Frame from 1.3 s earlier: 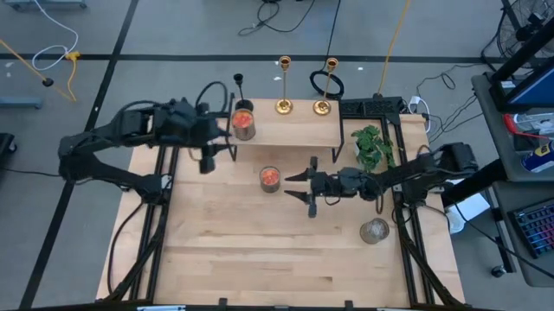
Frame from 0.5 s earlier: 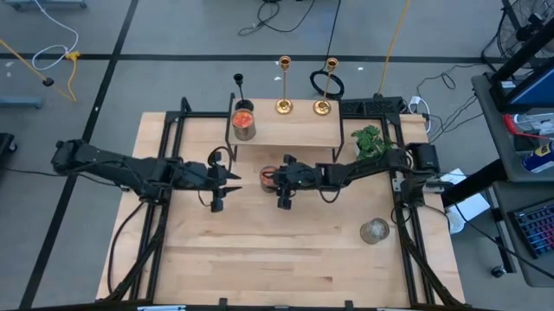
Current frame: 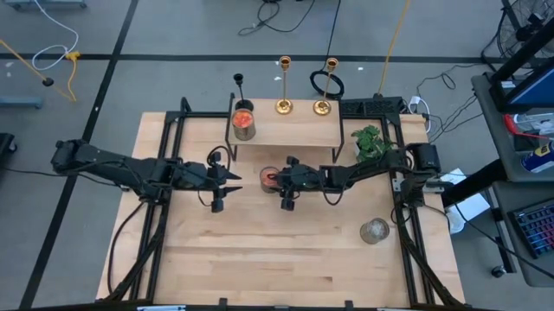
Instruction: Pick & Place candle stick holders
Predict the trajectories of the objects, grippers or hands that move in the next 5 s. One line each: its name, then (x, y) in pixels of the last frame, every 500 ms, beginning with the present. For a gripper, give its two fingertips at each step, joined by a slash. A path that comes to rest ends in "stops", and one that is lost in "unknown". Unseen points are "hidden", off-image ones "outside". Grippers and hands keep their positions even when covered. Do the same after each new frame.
glass candle with orange top: (270, 179) (272, 180) (273, 181) (275, 181) (281, 180) (292, 173) (314, 145) (324, 129) (324, 127) stops
robot's right gripper: (270, 188)/(271, 180) (271, 191)/(271, 187) (272, 187)/(272, 187) (275, 191)/(275, 184) (278, 188)/(278, 187) (289, 186)/(289, 186) (320, 143)/(320, 143) (323, 132)/(323, 132) (321, 127)/(321, 126) (320, 125)/(320, 123) (315, 144)/(316, 137)

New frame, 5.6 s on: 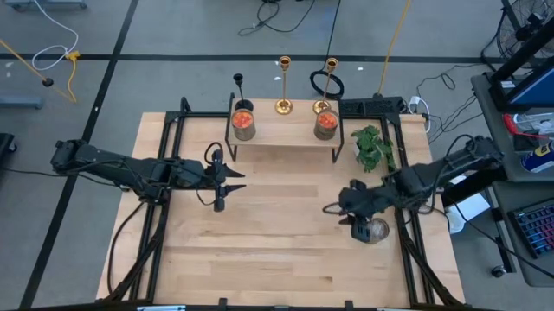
glass candle with grey top: (375, 231) hidden hidden hidden hidden (290, 194) (285, 144) (289, 130) (287, 128) stops
robot's right gripper: (339, 222)/(339, 214) (364, 236)/(370, 232) (367, 236)/(373, 232) (366, 236)/(367, 236) (317, 229)/(317, 229) (298, 200)/(298, 200) (288, 150)/(288, 150) (296, 137)/(296, 137) (293, 135)/(293, 134) (292, 128)/(292, 128) (289, 134)/(289, 134)

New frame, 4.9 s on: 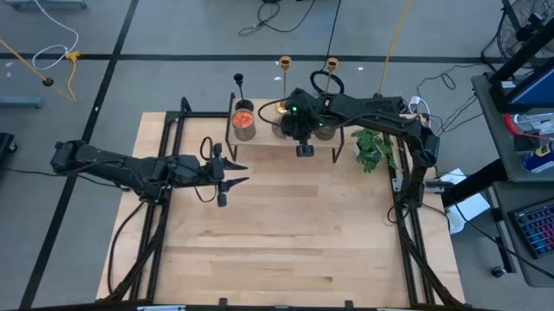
robot's left gripper: (248, 168)/(249, 177) (248, 168)/(249, 177) (248, 168)/(249, 177) (248, 168)/(249, 177) (248, 168)/(249, 177) (247, 169)/(248, 178) (234, 162)/(236, 171) (215, 160)/(217, 169) (216, 168)/(217, 176) stops
robot's right gripper: (289, 134)/(289, 134) (289, 131)/(289, 130) (292, 133)/(292, 133) (293, 132)/(293, 131) (287, 131)/(287, 128) (283, 128)/(282, 125) (303, 155)/(303, 153) (331, 179)/(331, 177) (344, 181)/(344, 179) (343, 176)/(343, 174) (343, 171)/(344, 169)

